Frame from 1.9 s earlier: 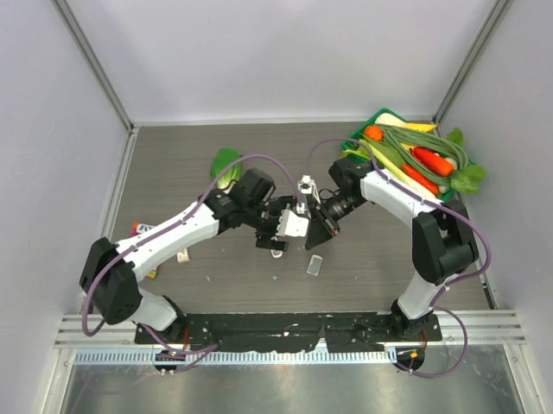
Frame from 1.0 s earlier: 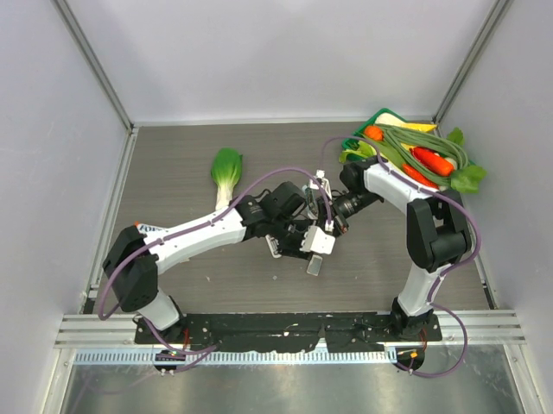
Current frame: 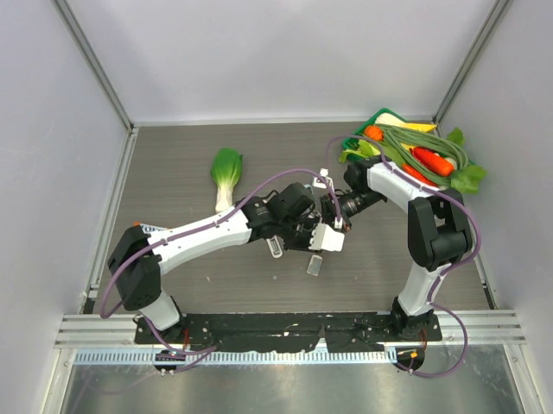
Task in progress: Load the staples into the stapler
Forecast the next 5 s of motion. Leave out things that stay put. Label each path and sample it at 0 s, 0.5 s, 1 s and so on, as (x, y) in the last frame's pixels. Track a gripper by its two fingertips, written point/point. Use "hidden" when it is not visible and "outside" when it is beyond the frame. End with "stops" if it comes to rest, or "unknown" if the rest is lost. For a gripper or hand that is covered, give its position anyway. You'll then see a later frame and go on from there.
silver staple strip: hidden hidden hidden hidden hidden (309, 245) (314, 248) (319, 252) stops
robot's left gripper: (313, 242)/(312, 249) (313, 242)/(313, 245) (314, 244)/(314, 245) (308, 248)/(308, 250) (302, 237)/(302, 239) (311, 252)/(311, 253) (315, 253)/(315, 254) stops
robot's right gripper: (315, 243)/(314, 242) (315, 242)/(315, 241) (317, 240)/(316, 237) (330, 227)/(329, 222) (355, 219)/(360, 208) (338, 240)/(337, 223) (326, 249)/(324, 236) (321, 254)/(318, 243) (319, 252)/(317, 244) stops

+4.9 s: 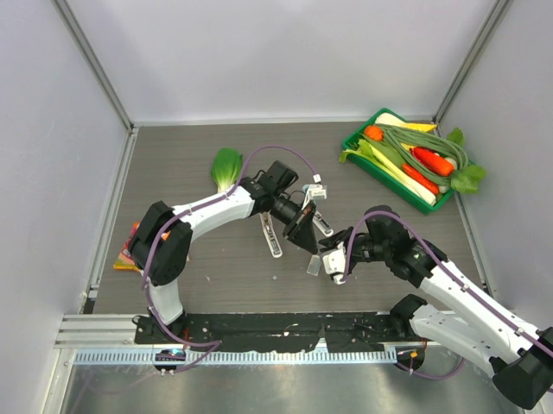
robot's left gripper: (317, 251)/(317, 251) (317, 250)/(317, 251) (317, 250)/(317, 251) (318, 249)/(318, 250) (318, 249)/(318, 250) (315, 239)/(315, 247) (304, 189)/(309, 213) (229, 163)/(253, 187) (194, 176)/(223, 194) stops
robot's right gripper: (320, 249)/(318, 242) (321, 248)/(319, 241) (321, 249)/(319, 242) (321, 248)/(319, 241) (320, 247)/(319, 242) (321, 246)/(320, 241) (319, 242)/(319, 237) (327, 222)/(330, 219) stops

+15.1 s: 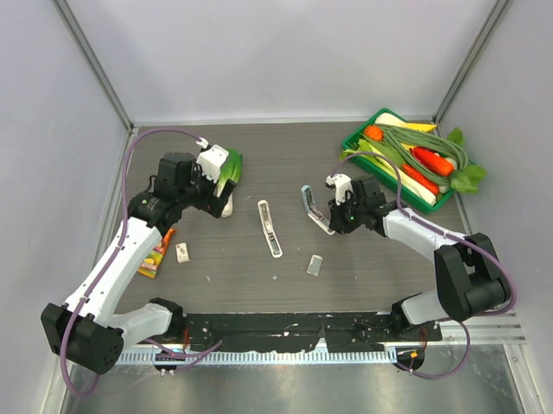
robot's right gripper: (332, 227)/(334, 225) (332, 227)/(334, 225) (332, 226)/(334, 224) (332, 226)/(334, 224) (332, 226)/(335, 224) (332, 227)/(334, 225) (332, 227)/(334, 225) (332, 226)/(335, 224) (331, 228)/(336, 224) (331, 226)/(337, 222) (331, 215)/(341, 207)

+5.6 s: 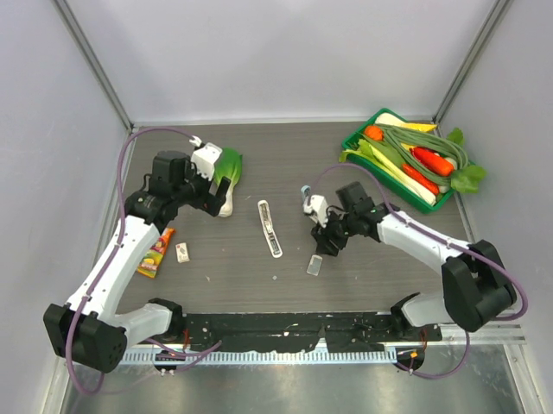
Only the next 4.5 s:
robot's right gripper: (317, 252)/(322, 239) (316, 263)/(317, 252) (314, 266)/(316, 255) (312, 265)/(315, 254) (309, 258)/(312, 251) (307, 261)/(308, 252) (301, 269)/(301, 259) (316, 250)/(313, 243) (314, 258)/(311, 252) (316, 261)/(313, 258)

